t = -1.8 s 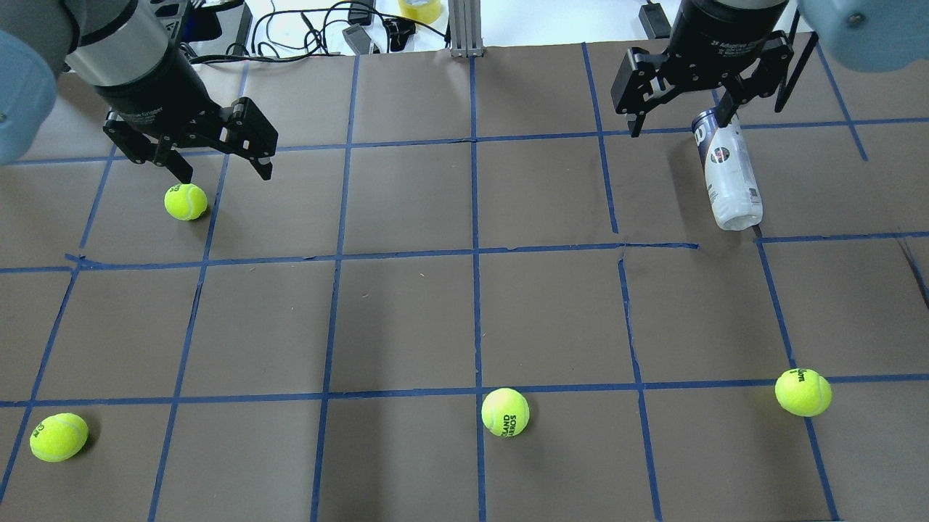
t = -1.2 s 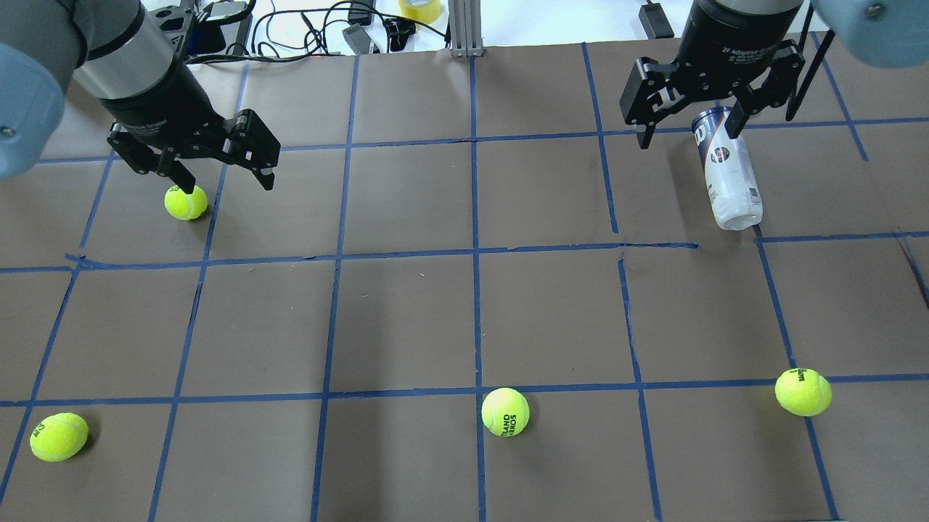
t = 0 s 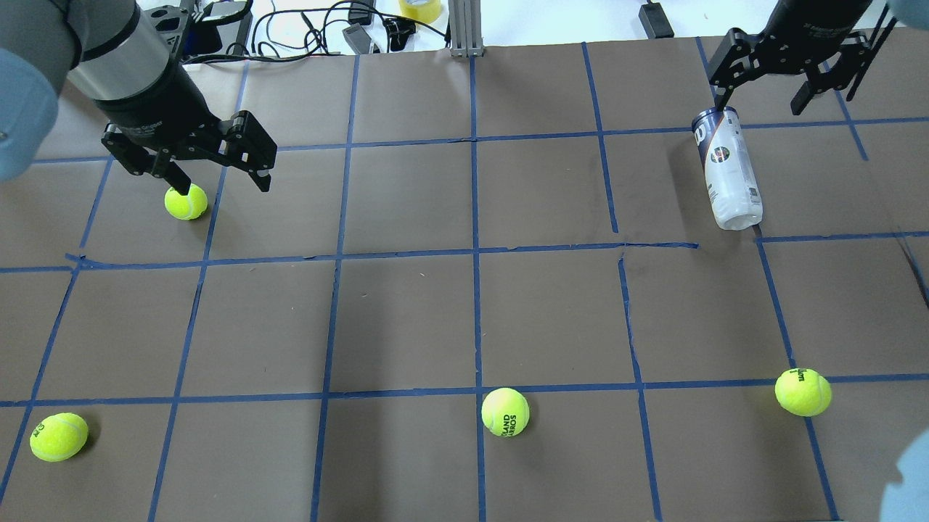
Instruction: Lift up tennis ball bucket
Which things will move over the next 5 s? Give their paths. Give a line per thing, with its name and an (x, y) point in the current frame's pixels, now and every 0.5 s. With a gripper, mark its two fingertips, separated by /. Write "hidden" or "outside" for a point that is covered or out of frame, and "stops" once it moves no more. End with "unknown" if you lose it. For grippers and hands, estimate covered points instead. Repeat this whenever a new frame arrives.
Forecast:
white and blue tennis ball can: (727, 168) (727, 168) (727, 168) (727, 168) (727, 167) (726, 165) (686, 154) (601, 158) (527, 163) (485, 173) (452, 195)
robot's left gripper: (191, 190)/(264, 186) (190, 193)/(264, 189) (191, 194)/(265, 190) (190, 197)/(264, 193) (178, 198)/(254, 194) (173, 197)/(249, 194) (174, 197)/(250, 194) (126, 183)/(202, 179) (68, 179)/(144, 177) (50, 180)/(125, 178) (50, 181)/(126, 179)
robot's right gripper: (721, 107)/(792, 110) (706, 123)/(761, 123) (700, 146)/(750, 145) (699, 167)/(748, 165) (702, 173)/(748, 171) (701, 170)/(738, 168) (644, 162)/(680, 154) (569, 174)/(599, 155) (508, 184)/(528, 156) (470, 200)/(476, 166) (445, 221)/(441, 187)

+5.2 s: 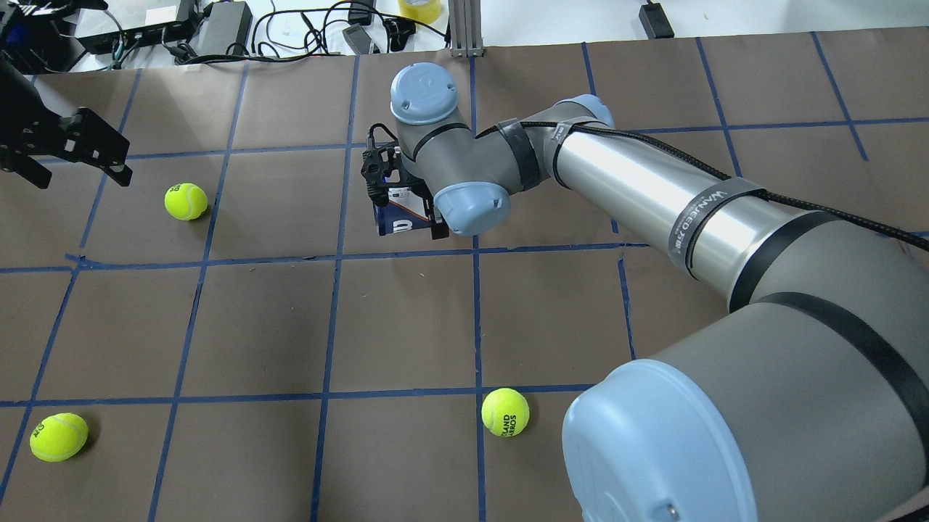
white and blue tennis ball can: (437, 207) (422, 222) stops
robot's left gripper: (50, 182)/(126, 179) (49, 182)/(125, 180) (53, 182)/(128, 180) (56, 183)/(131, 181) (78, 184)/(148, 179) (172, 193)/(224, 179) (264, 200)/(297, 177) (301, 209)/(325, 181) (327, 220)/(347, 191) (348, 230)/(367, 201) (359, 239)/(377, 211)
robot's right gripper: (440, 228)/(433, 194) (421, 243)/(416, 209) (422, 252)/(416, 208) (424, 238)/(419, 193) (470, 179)/(475, 131) (557, 138)/(573, 85) (620, 119)/(647, 67) (629, 119)/(671, 75) (642, 128)/(709, 101) (648, 131)/(732, 123) (645, 141)/(730, 143)

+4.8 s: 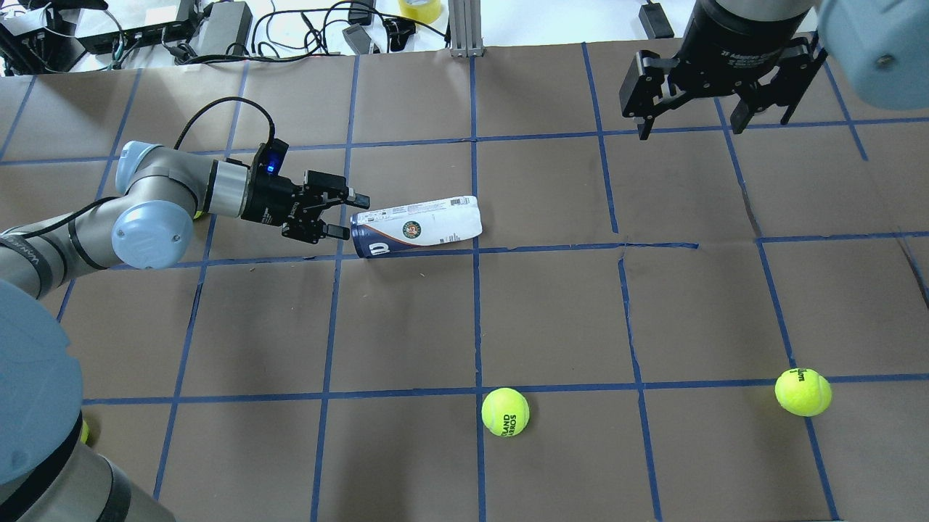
white and blue tennis ball can: (417, 226) (419, 226) (420, 217) (394, 189) (385, 179) (364, 161) (367, 166) (367, 169) (360, 164) (362, 164) (370, 160)
robot's left gripper: (353, 236)/(372, 209) (368, 241)/(385, 216) (374, 218)/(377, 212) (363, 172)/(363, 172) (358, 138)/(358, 138) (362, 130)/(362, 130) (376, 139)/(376, 139) (368, 149)/(392, 140) (353, 141)/(407, 122) (353, 136)/(407, 117) (354, 127)/(408, 108)
robot's right gripper: (645, 136)/(731, 135) (638, 144)/(721, 148) (630, 134)/(713, 138) stops

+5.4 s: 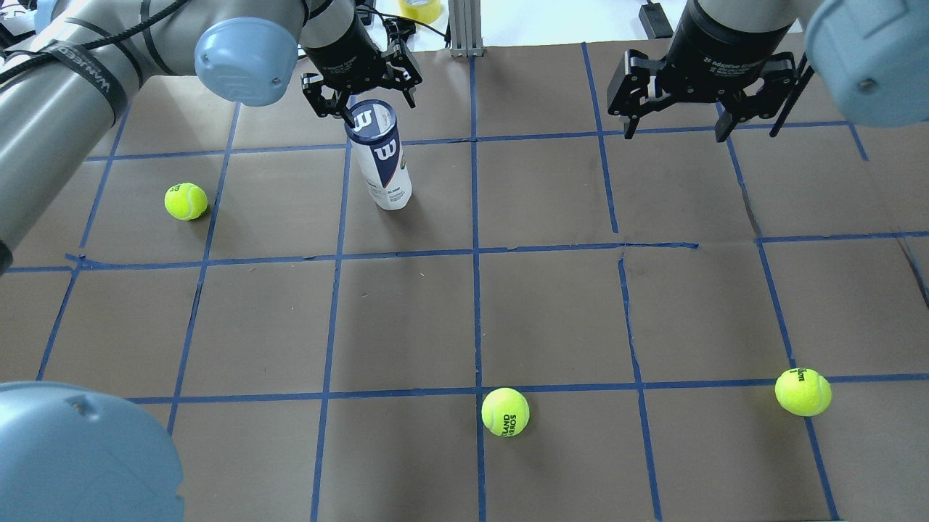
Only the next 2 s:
robot's left gripper: (354, 123)/(408, 105) (347, 118)/(403, 99) (285, 106)/(350, 96) (214, 128)/(283, 122) (182, 133)/(256, 126)

